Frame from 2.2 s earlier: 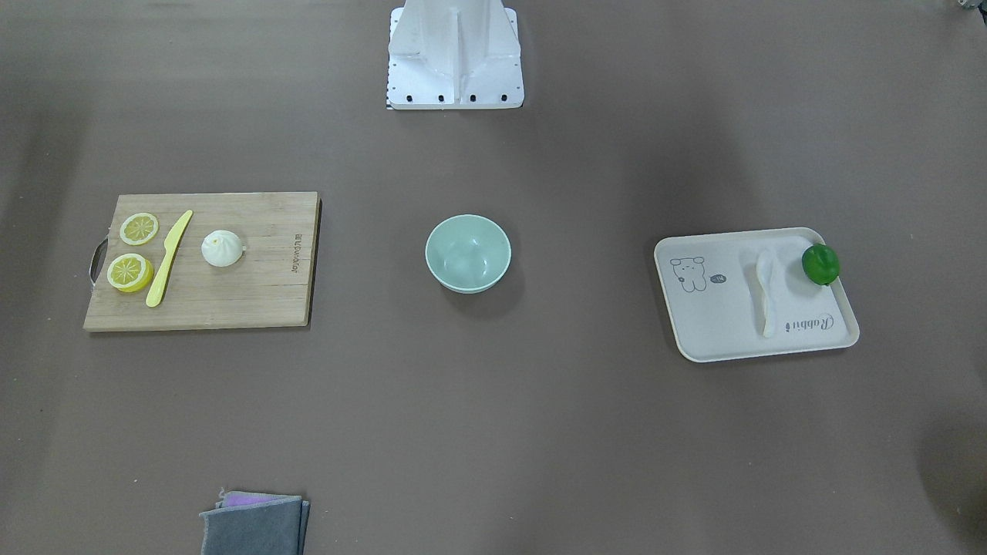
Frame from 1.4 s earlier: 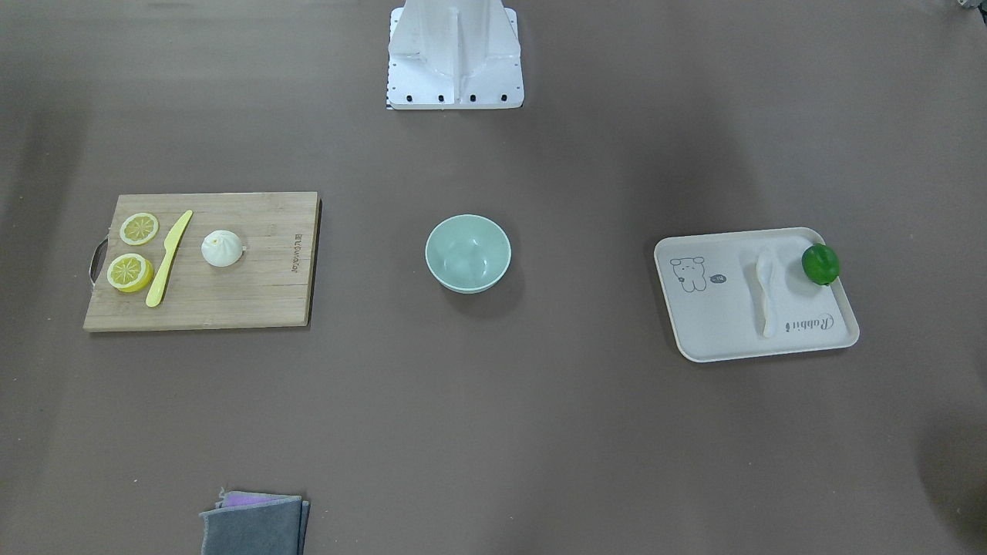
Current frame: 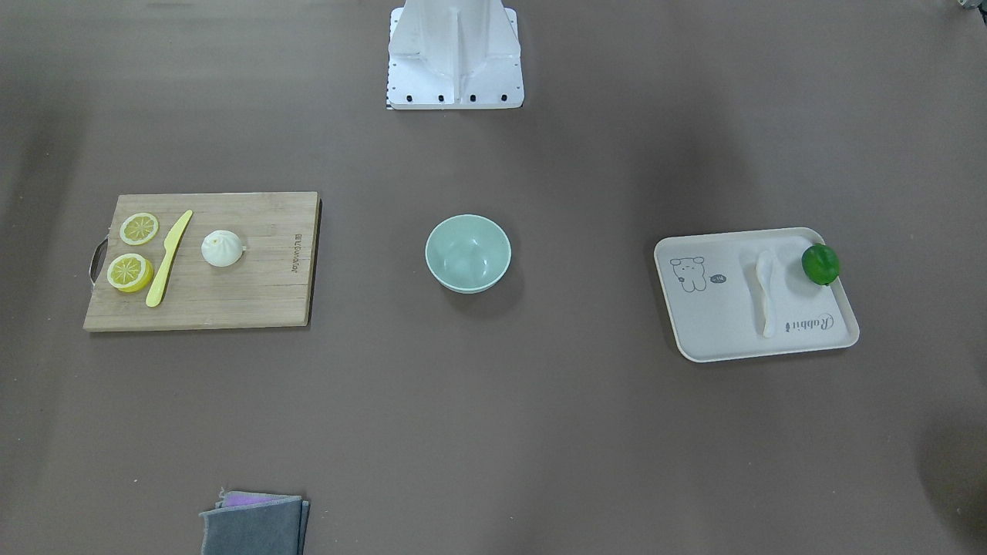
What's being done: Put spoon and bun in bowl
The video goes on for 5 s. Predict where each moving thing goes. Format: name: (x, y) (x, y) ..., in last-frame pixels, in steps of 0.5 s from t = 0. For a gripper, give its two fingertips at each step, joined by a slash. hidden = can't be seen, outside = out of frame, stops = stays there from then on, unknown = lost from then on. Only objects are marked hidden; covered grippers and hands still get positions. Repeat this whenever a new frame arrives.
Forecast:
white steamed bun: (222, 248) (222, 248) (222, 248) (222, 248) (222, 248) (222, 248) (225, 248) (259, 246) (362, 245) (442, 252) (469, 273)
robot's left gripper: outside outside outside/(972, 183) (927, 226)/(865, 212) (858, 252)/(796, 243) (828, 258)/(769, 250) (825, 258)/(765, 249) (821, 258)/(762, 249) (807, 259)/(749, 250) (802, 264)/(745, 254) (787, 263)/(732, 255)
robot's right gripper: outside outside outside (74, 209)/(11, 218) (193, 230)/(136, 238) (229, 236)/(182, 243) (236, 241)/(198, 247) (248, 237)/(238, 239) (351, 228)/(343, 229) (451, 241)/(445, 242) (483, 234)/(449, 236)

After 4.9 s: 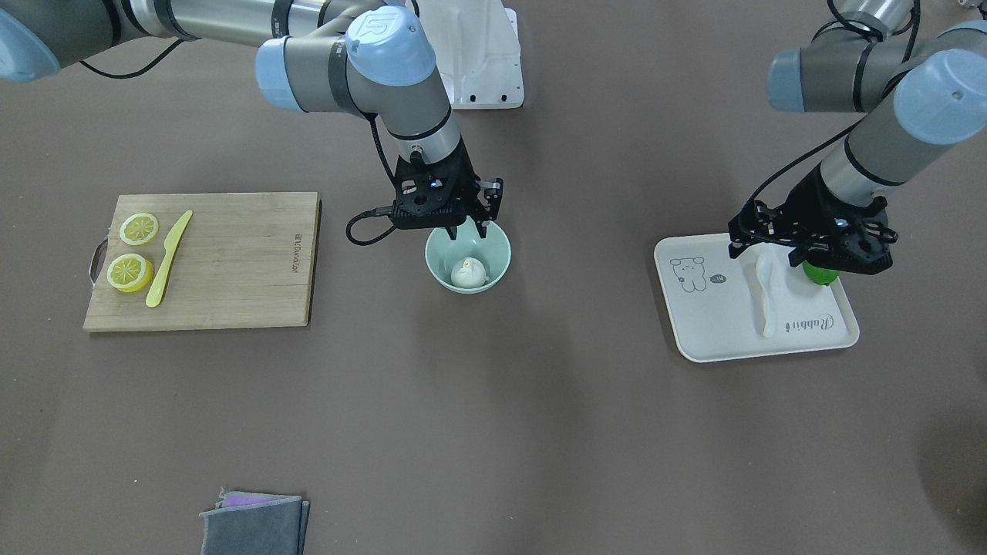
white soup spoon: (767, 291) (767, 291) (767, 291) (767, 291) (766, 291) (761, 288) (712, 282) (600, 269) (488, 256) (461, 258) (449, 262)
robot's left gripper: (789, 262)/(733, 253) (793, 268)/(738, 262) (796, 295)/(749, 289) (792, 300)/(761, 297) (782, 300)/(757, 297) (766, 298)/(763, 297) (715, 290)/(712, 289) (563, 262)/(560, 261) (476, 245)/(473, 244) (457, 256)/(453, 255) (483, 265)/(440, 252)
robot's right gripper: (479, 237)/(456, 238) (411, 233)/(352, 237) (295, 244)/(234, 248) (269, 243)/(208, 245) (266, 243)/(206, 245) (248, 244)/(187, 246) (196, 246)/(135, 248) (77, 244)/(12, 249) (24, 239)/outside (17, 236)/outside (7, 226)/outside

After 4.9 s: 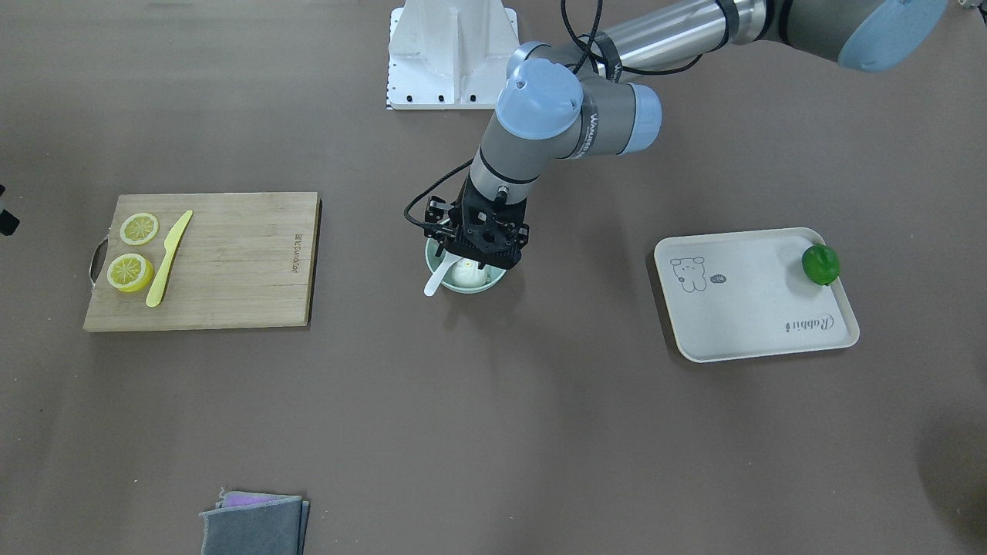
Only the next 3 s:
robot's left gripper: (476, 264)/(443, 254) (560, 282)/(505, 266) (780, 274)/(716, 258) outside/(932, 208) outside/(980, 175) outside/(985, 166) outside
robot's right gripper: (10, 229)/outside outside outside outside outside outside outside

